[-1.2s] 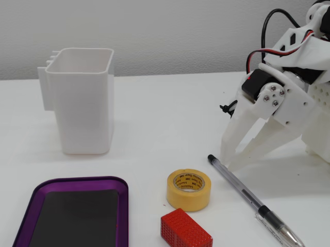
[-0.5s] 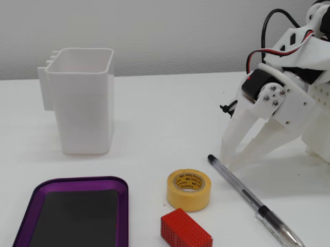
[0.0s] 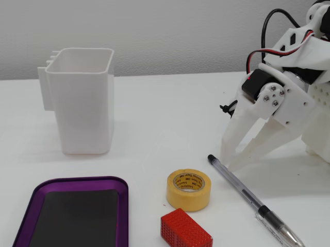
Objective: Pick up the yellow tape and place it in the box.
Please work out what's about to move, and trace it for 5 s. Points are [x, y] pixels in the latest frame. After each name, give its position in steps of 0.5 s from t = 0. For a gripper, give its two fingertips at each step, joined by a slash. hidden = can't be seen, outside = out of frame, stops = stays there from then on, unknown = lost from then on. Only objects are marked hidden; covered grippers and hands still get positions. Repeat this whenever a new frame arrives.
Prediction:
yellow tape roll: [189, 190] [189, 190] [189, 190] [189, 190] [189, 190] [189, 190] [173, 185] [135, 174] [96, 163] [77, 174] [72, 201]
white robot gripper: [225, 164]/[230, 170] [221, 160]/[227, 165] [218, 155]/[224, 161] [220, 148]/[234, 152] [218, 158]/[236, 157] [197, 176]/[221, 173] [175, 187]/[198, 186] [139, 176]/[158, 182] [104, 166]/[119, 178] [91, 149]/[109, 162] [93, 126]/[119, 139]

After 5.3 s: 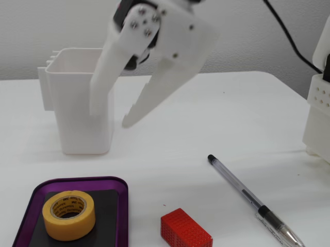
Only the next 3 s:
white robot gripper: [94, 114]/[125, 126] [142, 92]/[168, 109] [193, 140]/[214, 153] [220, 163]/[236, 173] [227, 165]/[236, 173] [230, 166]/[236, 173] [230, 166]/[236, 173]

